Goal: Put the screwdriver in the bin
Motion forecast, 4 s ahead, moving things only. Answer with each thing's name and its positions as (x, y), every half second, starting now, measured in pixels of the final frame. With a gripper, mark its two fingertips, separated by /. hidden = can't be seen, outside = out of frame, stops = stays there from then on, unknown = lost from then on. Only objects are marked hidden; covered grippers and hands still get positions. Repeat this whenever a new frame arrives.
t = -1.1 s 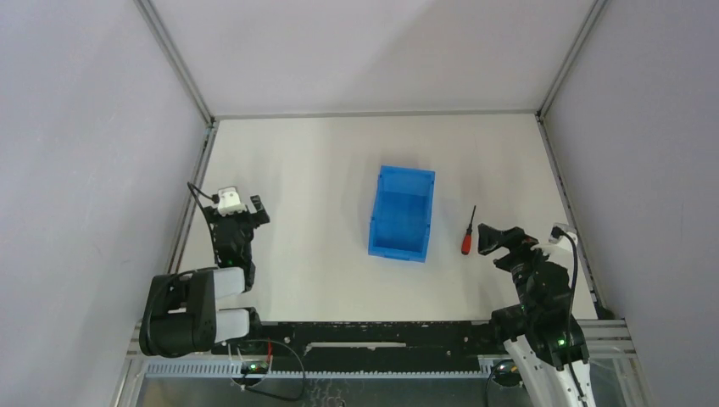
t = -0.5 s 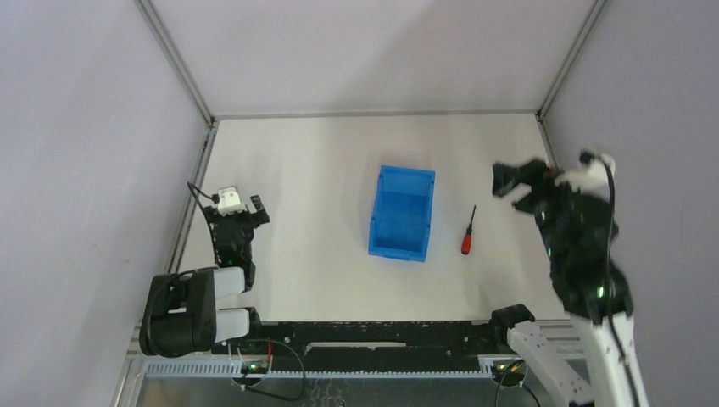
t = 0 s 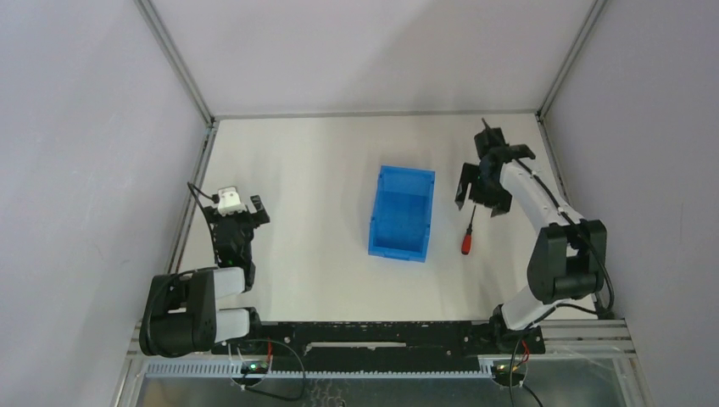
red-handled screwdriver: (469, 234) (472, 223) (475, 210) (443, 202) (398, 212) (400, 226) stops
right gripper: (460, 209)/(492, 216) (463, 211)/(487, 215) (469, 203)/(484, 207) (439, 198)/(448, 199) (395, 209)/(403, 209) (395, 220)/(409, 220) (398, 209)/(422, 209) (423, 204)/(445, 209) (440, 241)/(461, 247)

